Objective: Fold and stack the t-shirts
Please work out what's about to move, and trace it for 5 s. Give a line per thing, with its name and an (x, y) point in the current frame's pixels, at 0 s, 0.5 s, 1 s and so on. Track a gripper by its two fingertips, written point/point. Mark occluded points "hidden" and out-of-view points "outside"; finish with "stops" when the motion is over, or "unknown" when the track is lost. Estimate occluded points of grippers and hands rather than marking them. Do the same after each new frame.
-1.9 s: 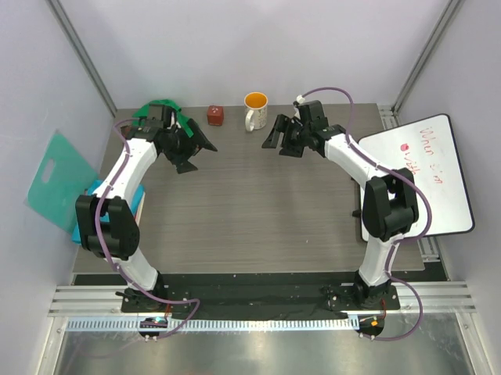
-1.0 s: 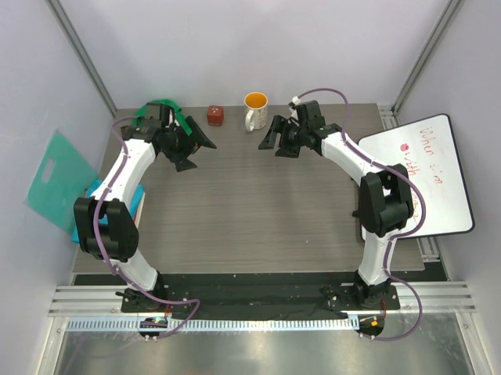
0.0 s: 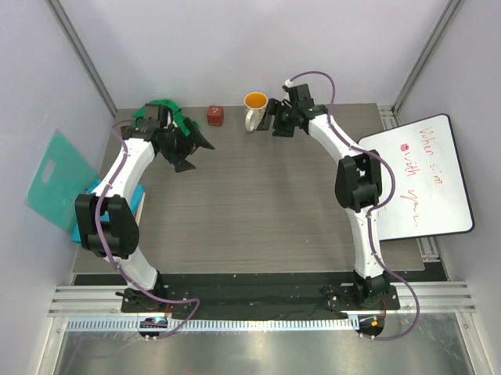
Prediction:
white mug with orange interior: (256, 111) (256, 111) (256, 111) (256, 111) (256, 111) (256, 111) (252, 113) (252, 115) (255, 116) (258, 118) (250, 122)
robot's left gripper: (196, 165)/(212, 147) (196, 176)/(212, 158) (196, 176)/(212, 158) (194, 176)/(210, 158) (193, 175)/(209, 157) (191, 175)/(207, 158) (190, 176)/(206, 158) (188, 175)/(204, 157) stops
robot's right gripper: (257, 130)/(272, 135) (247, 121)/(262, 125) (259, 100)/(273, 107) (261, 106)/(273, 114) (260, 106)/(272, 114) (258, 106)/(268, 113) (258, 106)/(262, 109) (260, 108)/(264, 110) (265, 112)/(268, 113) (270, 119)/(272, 119) (261, 124)/(262, 125)

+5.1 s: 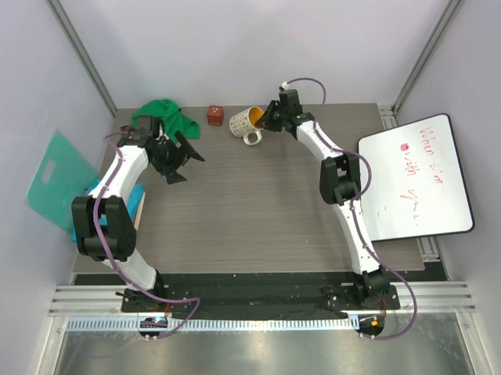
white mug with orange interior: (247, 123) (264, 122) (284, 121) (317, 120) (331, 119) (334, 119) stops
red cube: (215, 116) (215, 116) (215, 116) (215, 116) (215, 116) (215, 116) (215, 116) (215, 116) (216, 116) (218, 116) (235, 119)
robot's left gripper: (187, 178)/(203, 160) (187, 178)/(203, 160) (187, 179)/(203, 161) (187, 181)/(203, 162) (187, 182)/(203, 164) (187, 183)/(203, 165) (187, 184)/(203, 166) (184, 162)/(200, 144) (193, 136)/(205, 119) (201, 111)/(208, 94) (226, 121)/(233, 105)
robot's right gripper: (256, 126)/(257, 126) (256, 128)/(257, 129) (295, 121)/(297, 121) (330, 120)/(332, 121) (343, 119)/(345, 120) (344, 118)/(346, 119) (343, 105)/(353, 109) (338, 90)/(348, 95) (301, 140)/(312, 144) (305, 151)/(315, 155) (307, 159)/(317, 164)

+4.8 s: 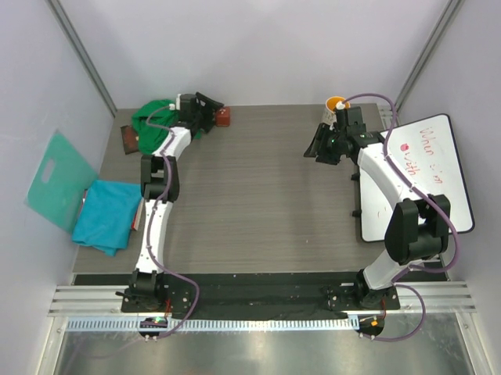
red cube: (222, 117) (248, 121) (274, 126) (294, 129) (295, 129) (296, 129) (297, 128) stops
robot's left gripper: (216, 121)/(223, 105) (234, 120)/(240, 105) (269, 124)/(275, 110) (281, 131)/(286, 115) (259, 136)/(265, 120) (298, 143)/(306, 129) (286, 148)/(296, 133) (290, 138)/(298, 124) (299, 135)/(305, 121) (292, 137)/(296, 123) (198, 133)/(206, 116)
robot's right gripper: (306, 155)/(316, 159) (307, 164)/(316, 168) (308, 168)/(317, 172) (310, 173)/(318, 177) (306, 176)/(315, 180) (309, 180)/(317, 184) (309, 187)/(318, 192) (309, 190)/(317, 195) (312, 197)/(321, 202) (312, 199)/(321, 204) (303, 196)/(312, 201)

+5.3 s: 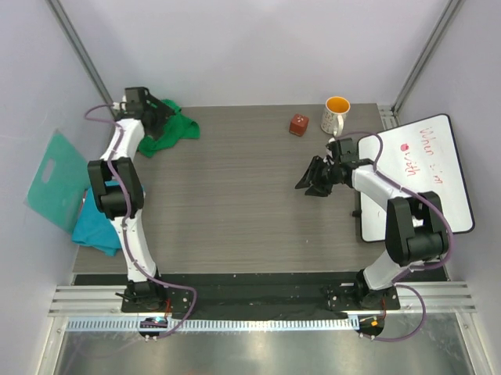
green t-shirt: (163, 126) (164, 126) (177, 130) (189, 134) (219, 151) (210, 145) (222, 131) (241, 132) (244, 130) (243, 117) (250, 121)
brown book with orange cover art: (146, 137) (146, 137) (156, 144) (166, 151) (199, 173) (209, 180) (207, 178) stops
robot's left gripper: (165, 131)/(174, 114) (152, 148)/(161, 131) (156, 146)/(164, 131) (177, 149)/(177, 149) (224, 165)/(224, 165) (169, 130)/(169, 130) (214, 105)/(214, 105) (243, 102)/(243, 102) (255, 102)/(255, 102) (246, 79)/(246, 79) (272, 93)/(272, 93)
robot's right gripper: (296, 187)/(305, 193) (287, 179)/(296, 183) (290, 183)/(299, 188) (285, 185)/(294, 189) (277, 179)/(285, 182) (276, 188)/(283, 191) (263, 193)/(270, 196) (258, 194)/(263, 196) (237, 195)/(237, 195) (219, 194)/(219, 194) (224, 190)/(224, 190)

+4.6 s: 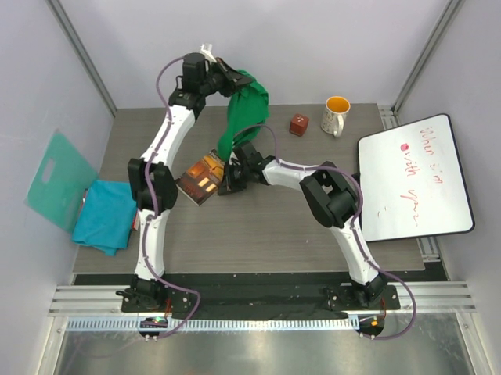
green t-shirt: (245, 114) (252, 125) (260, 135) (261, 140) (262, 140) (258, 139) (254, 142) (256, 148) (253, 157) stops
brown book with orange cover art: (205, 177) (205, 177) (205, 177) (205, 177) (205, 177) (198, 172) (192, 168) stops
robot's left gripper: (253, 79)/(253, 79) (273, 93)/(273, 93) (278, 95)/(278, 95) (277, 102)/(277, 102) (274, 102)/(274, 102) (264, 109)/(265, 109) (259, 103)/(259, 103) (257, 109)/(262, 102) (243, 112)/(250, 101) (222, 140)/(222, 140) (211, 170)/(211, 170)
robot's right gripper: (220, 195)/(220, 195) (226, 188)/(226, 188) (241, 198)/(241, 198) (252, 208)/(252, 208) (235, 206)/(235, 206) (224, 181)/(224, 181) (212, 172)/(212, 172) (204, 186)/(209, 184) (246, 175)/(252, 175) (265, 163)/(271, 163) (272, 168)/(278, 168)

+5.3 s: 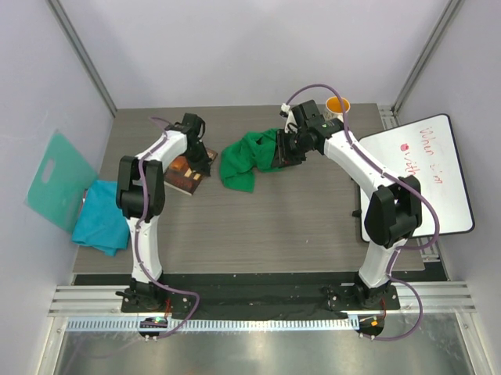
brown book with orange cover art: (189, 167) (189, 167) (189, 167) (192, 169) (193, 169) (186, 169) (174, 169) (162, 168) (152, 168) stops
robot's left gripper: (209, 174)/(209, 174) (209, 163)/(209, 163) (209, 163)/(209, 163) (215, 167)/(215, 167) (214, 167)/(214, 167) (202, 165)/(202, 165) (187, 162)/(187, 162) (162, 160)/(162, 160) (152, 161)/(152, 161) (191, 172)/(191, 172) (185, 174)/(185, 174)

